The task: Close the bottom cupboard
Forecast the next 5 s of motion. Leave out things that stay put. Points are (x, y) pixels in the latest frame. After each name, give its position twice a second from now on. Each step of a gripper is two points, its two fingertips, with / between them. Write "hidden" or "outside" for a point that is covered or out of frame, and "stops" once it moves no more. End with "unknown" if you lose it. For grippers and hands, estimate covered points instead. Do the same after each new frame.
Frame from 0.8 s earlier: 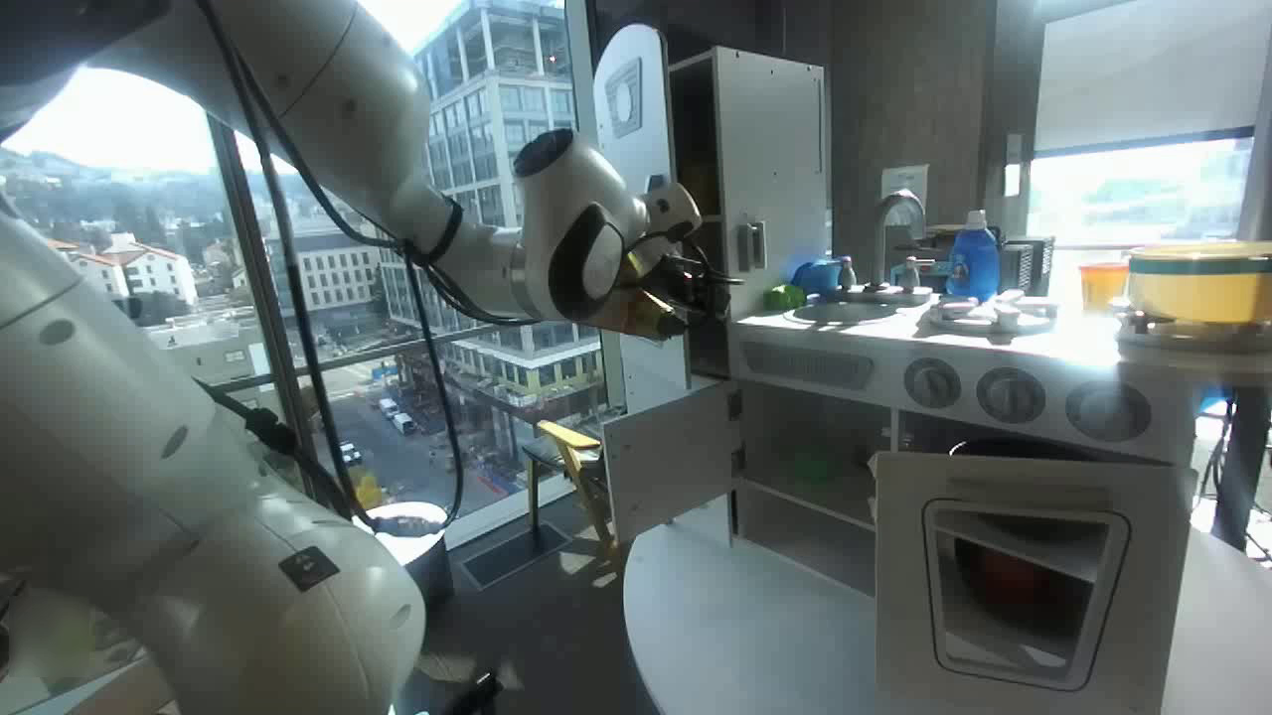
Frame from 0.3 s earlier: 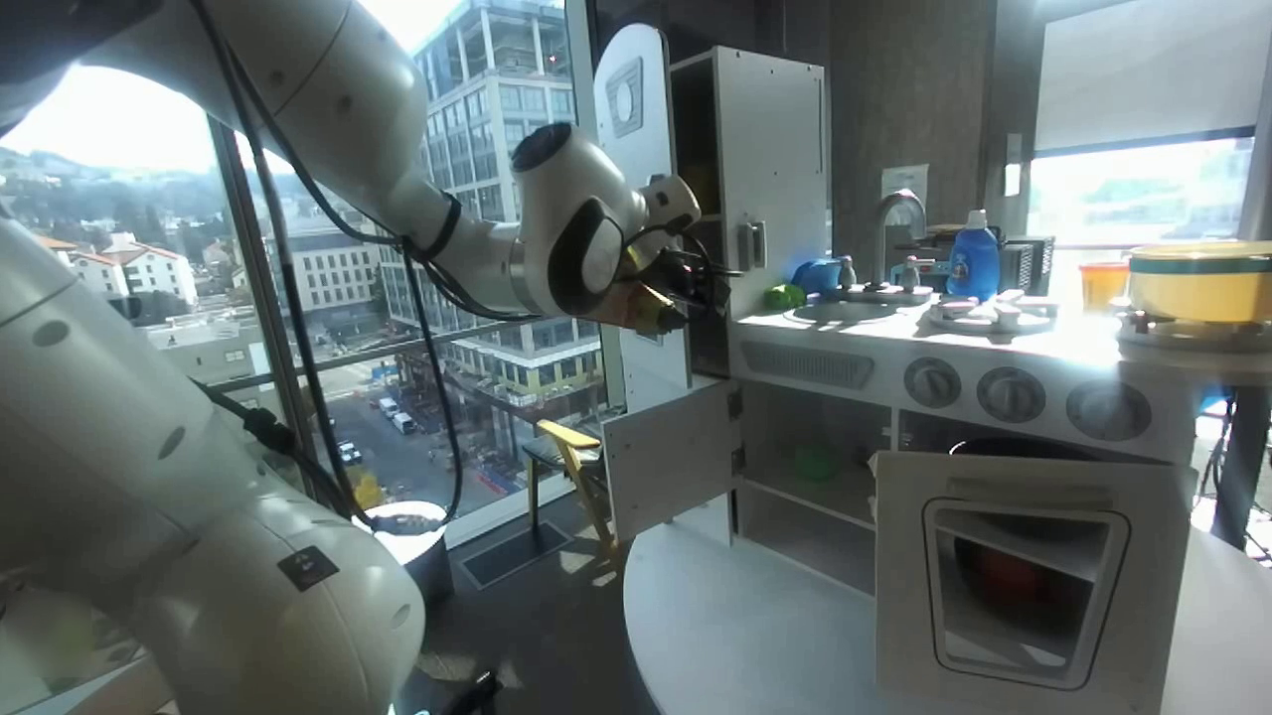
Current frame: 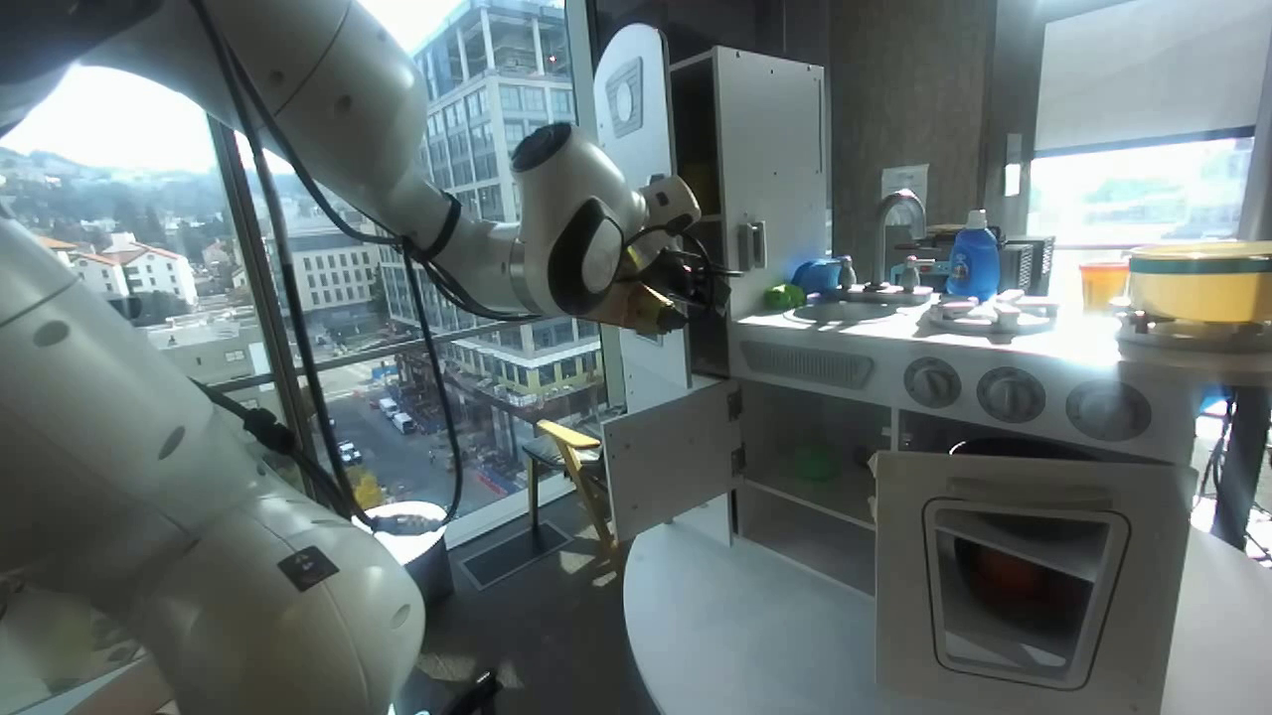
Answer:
small white cupboard door: (670, 459) (670, 459) (670, 459) (670, 459) (670, 459) (670, 459) (684, 463) (721, 472) (750, 477) (776, 473) (800, 461)
tall white toy fridge door: (642, 212) (642, 212) (642, 212) (642, 212) (642, 212) (639, 212) (632, 212) (621, 212) (605, 212) (589, 212) (576, 212)
gripper: (719, 312)/(668, 306) (720, 320)/(669, 313) (767, 350)/(710, 341) (670, 350)/(611, 344) (579, 381)/(523, 378) (577, 414)/(526, 412) (641, 430)/(591, 431) (708, 437)/(657, 442) (738, 438)/(691, 437) (770, 431)/(725, 427) (805, 426)/(761, 417)

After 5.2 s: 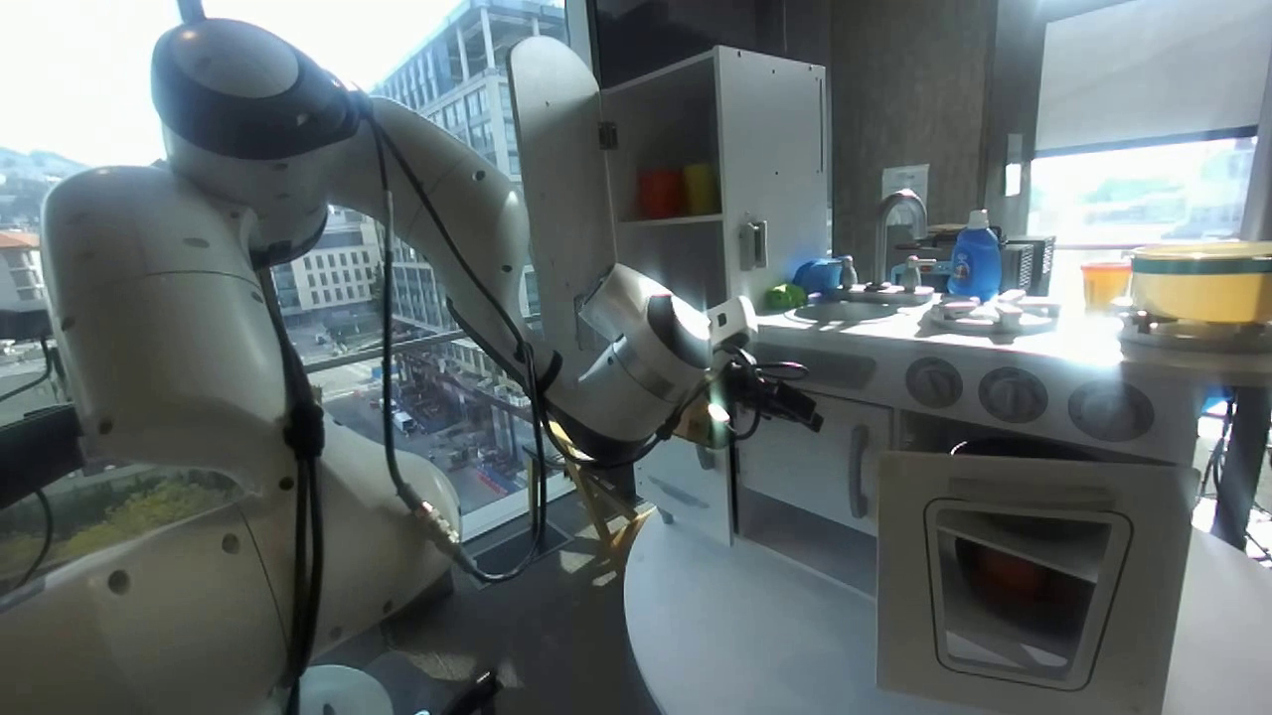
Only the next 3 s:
tall white toy fridge door: (570, 212) (553, 214) (538, 214) stops
toy oven door with window: (1026, 592) (1026, 592) (1026, 592) (1025, 591) (1023, 586) (1021, 572) (1020, 562)
gripper: (815, 425)/(771, 417) (865, 383)/(814, 387) (986, 341)/(916, 356) (1037, 437)/(952, 451) (951, 526)/(895, 507) (934, 482)/(890, 452) (900, 477)/(863, 445)

